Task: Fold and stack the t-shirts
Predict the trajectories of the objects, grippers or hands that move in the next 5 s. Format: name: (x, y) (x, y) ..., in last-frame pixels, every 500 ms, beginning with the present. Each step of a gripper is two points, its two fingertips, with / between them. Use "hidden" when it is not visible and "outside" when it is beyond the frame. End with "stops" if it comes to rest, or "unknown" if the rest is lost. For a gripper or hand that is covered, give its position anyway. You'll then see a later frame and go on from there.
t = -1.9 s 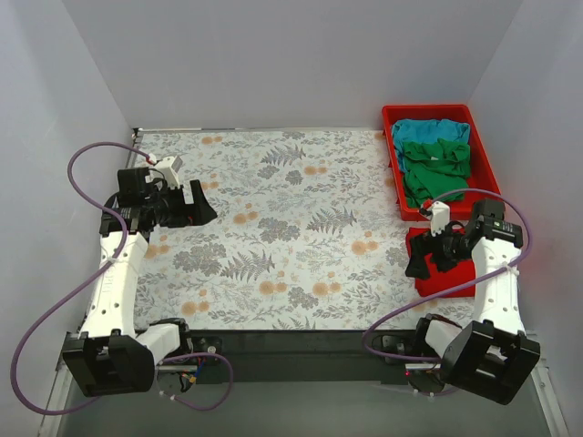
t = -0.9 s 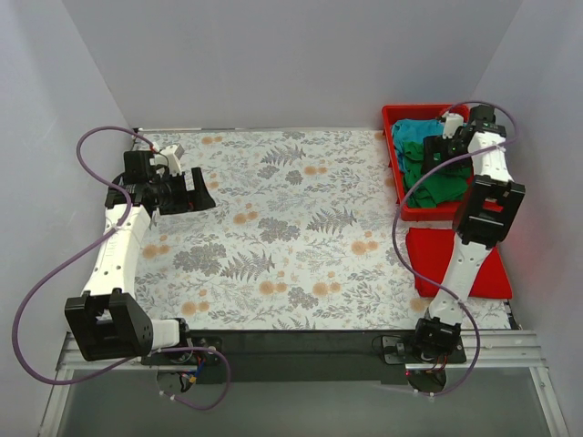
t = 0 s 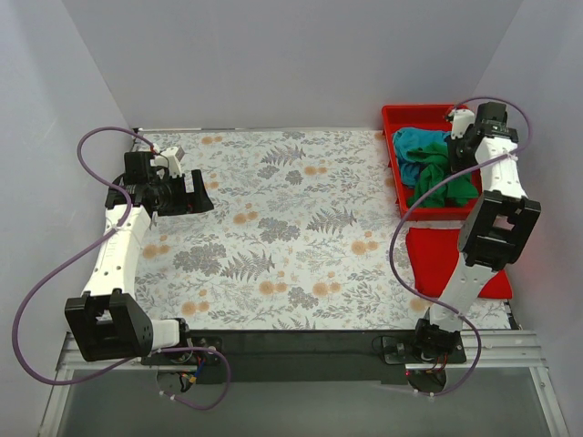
green t-shirt: (441, 176) (431, 158) (311, 208) (272, 222) (271, 222) (271, 222) (284, 211) (249, 206) (244, 209) (249, 204) (275, 175)
teal t-shirt: (422, 151) (421, 153) (431, 154) stops
robot's left gripper: (185, 209)/(213, 205) (186, 207)/(214, 203) (189, 184)/(215, 180) (196, 212)/(219, 211) (218, 226)/(235, 226) (229, 232)/(239, 232) (220, 191)/(222, 191) (190, 152)/(192, 152) (191, 171)/(193, 170) (191, 169)/(193, 169) (182, 139)/(184, 139)
robot's right gripper: (449, 171)/(449, 171) (465, 124)/(465, 124) (330, 162)/(346, 138) (328, 226)/(341, 210) (309, 226)/(322, 217) (303, 218)/(305, 217) (337, 179)/(337, 179) (372, 131)/(373, 130) (297, 245)/(307, 229) (292, 242)/(292, 242) (347, 136)/(347, 136)

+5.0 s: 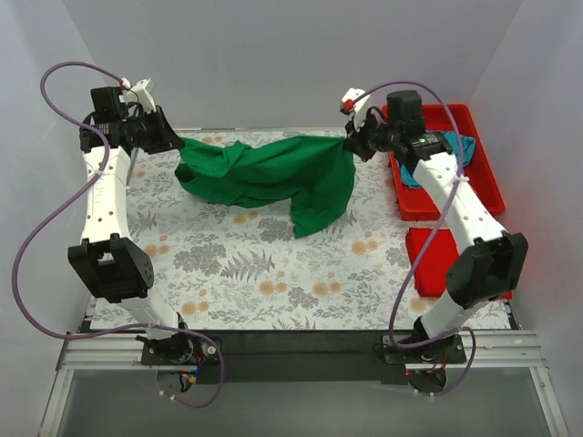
green t-shirt: (275, 176) (281, 151) (277, 108) (287, 168) (291, 198) stops
robot's left gripper: (183, 143)/(185, 143) (167, 103)/(169, 103) (165, 51)/(167, 50) (179, 161)/(181, 161) (182, 227)/(197, 228) (239, 210)/(251, 213) (248, 204)/(260, 206) (250, 206)/(262, 208) (253, 209)/(264, 212) (255, 208)/(265, 210) (263, 208)/(270, 209)
robot's right gripper: (341, 147)/(341, 147) (380, 96)/(380, 96) (391, 34)/(391, 34) (381, 158)/(381, 158) (362, 259)/(365, 235) (359, 241)/(368, 229) (358, 227)/(370, 219) (365, 229)/(375, 223) (369, 226)/(369, 226) stops

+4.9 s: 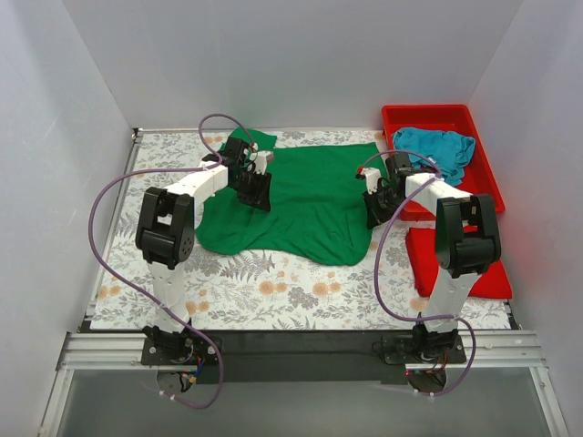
green t-shirt: (291, 198) (291, 198) (292, 197) (293, 199) (294, 210) stops
robot's left gripper: (263, 208)/(270, 209) (262, 213)/(268, 214) (263, 209)/(264, 209) (241, 224)/(242, 225) (224, 271)/(229, 278) (206, 253)/(214, 256) (197, 248)/(204, 250) (189, 218)/(195, 221) (210, 258)/(217, 261) (208, 273)/(217, 275) (208, 269)/(217, 270)
robot's right gripper: (369, 226)/(369, 226) (369, 227)/(369, 227) (370, 225)/(370, 225) (382, 230)/(382, 230) (397, 259)/(397, 259) (402, 265)/(410, 254) (390, 262)/(395, 257) (388, 251)/(392, 247) (348, 240)/(352, 235) (271, 265)/(275, 257) (251, 269)/(254, 263)

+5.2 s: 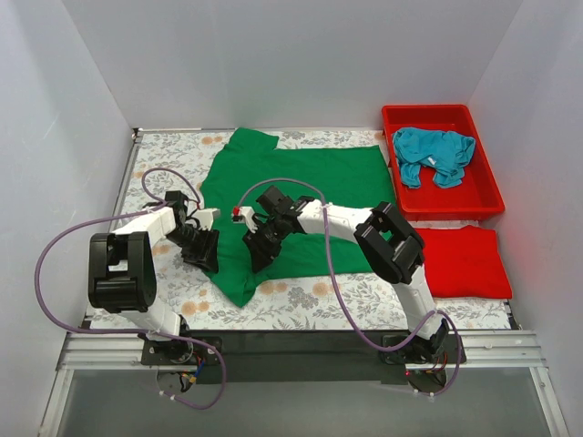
green t-shirt: (292, 212) (293, 212) (293, 212) (293, 212) (293, 213) (291, 216) (291, 217) (291, 217) (285, 224) (279, 233) (279, 234)
robot's left gripper: (208, 269)/(218, 270) (208, 267)/(217, 267) (213, 250)/(220, 252) (241, 264)/(244, 268) (243, 283)/(245, 288) (221, 299)/(221, 304) (225, 275)/(225, 279) (208, 256)/(211, 259) (196, 280)/(199, 283) (202, 243)/(206, 245) (198, 254)/(202, 256)
robot's right gripper: (253, 271)/(256, 266) (278, 263)/(278, 263) (283, 274)/(283, 274) (296, 262)/(299, 256) (353, 252)/(356, 249) (374, 250)/(377, 247) (379, 256)/(382, 253) (390, 263)/(392, 260) (383, 270)/(385, 267) (380, 263)/(382, 260) (381, 276)/(383, 272)

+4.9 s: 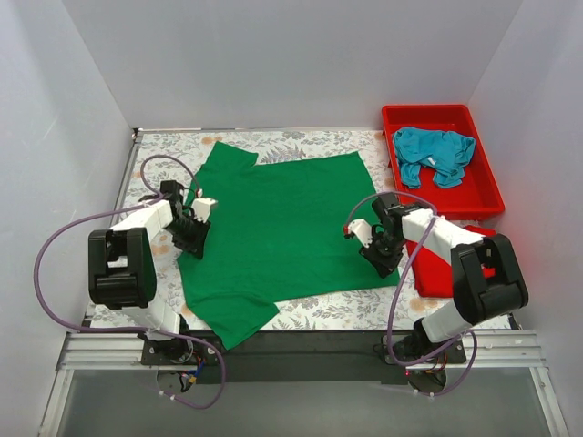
robot's left gripper: (198, 254)/(202, 256) (200, 170)/(213, 172) (203, 165)/(215, 165) (205, 164)/(217, 164) (203, 159)/(215, 159) (202, 156)/(213, 157) (214, 157)/(220, 157) (217, 157)/(219, 157) (215, 147)/(216, 147) (212, 156)/(214, 157) (211, 174)/(213, 175)
robot's right gripper: (381, 276)/(383, 272) (356, 149)/(362, 144) (350, 156)/(365, 150) (347, 157)/(361, 151) (353, 154)/(353, 154) (352, 154)/(352, 154) (352, 154)/(352, 154) (352, 154)/(352, 154) (354, 143)/(354, 143) (357, 149)/(357, 149) (359, 157)/(359, 157)

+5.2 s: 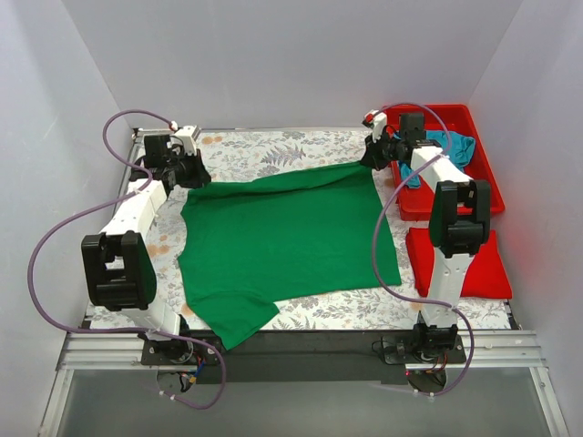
robot's left gripper: (209, 178)/(211, 178) (209, 200)/(211, 200) (206, 211)/(208, 211) (203, 203)/(205, 204) (204, 219)/(206, 219) (201, 216)/(210, 217) (201, 215)/(212, 214) (194, 223)/(207, 222) (191, 225)/(204, 224) (192, 228)/(205, 227) (194, 222)/(201, 221)
robot's right gripper: (362, 162)/(362, 162) (363, 178)/(363, 178) (364, 192)/(364, 192) (366, 187)/(366, 187) (368, 196)/(368, 196) (367, 204)/(372, 196) (358, 193)/(362, 186) (364, 208)/(366, 203) (366, 204)/(368, 199) (361, 200)/(363, 195) (355, 198)/(358, 193)

